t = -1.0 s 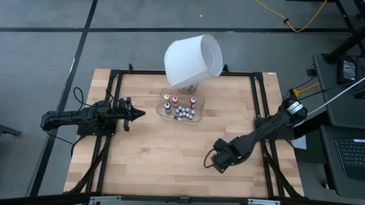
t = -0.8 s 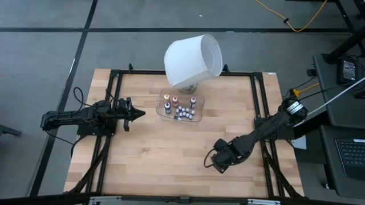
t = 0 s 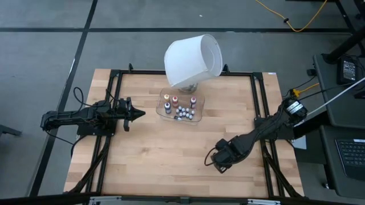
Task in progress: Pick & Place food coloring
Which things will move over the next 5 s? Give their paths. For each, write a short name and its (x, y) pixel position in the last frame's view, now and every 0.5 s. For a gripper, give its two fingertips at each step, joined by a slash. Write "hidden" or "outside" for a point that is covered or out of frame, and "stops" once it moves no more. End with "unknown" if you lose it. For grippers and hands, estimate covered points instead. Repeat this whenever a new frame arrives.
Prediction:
robot's right gripper: (228, 163)/(232, 160) (210, 148)/(213, 143) (200, 118)/(202, 113) (199, 113)/(200, 107) (198, 115)/(199, 110) (197, 117)/(197, 112) (196, 119)/(197, 112) (197, 119)/(197, 111) (190, 110)/(191, 103) (205, 108)/(204, 107) (227, 112)/(227, 111)

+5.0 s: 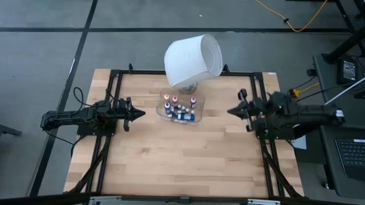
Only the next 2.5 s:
robot's right gripper: (227, 112)/(227, 111) (236, 124)/(236, 124) (229, 121)/(229, 120) stops

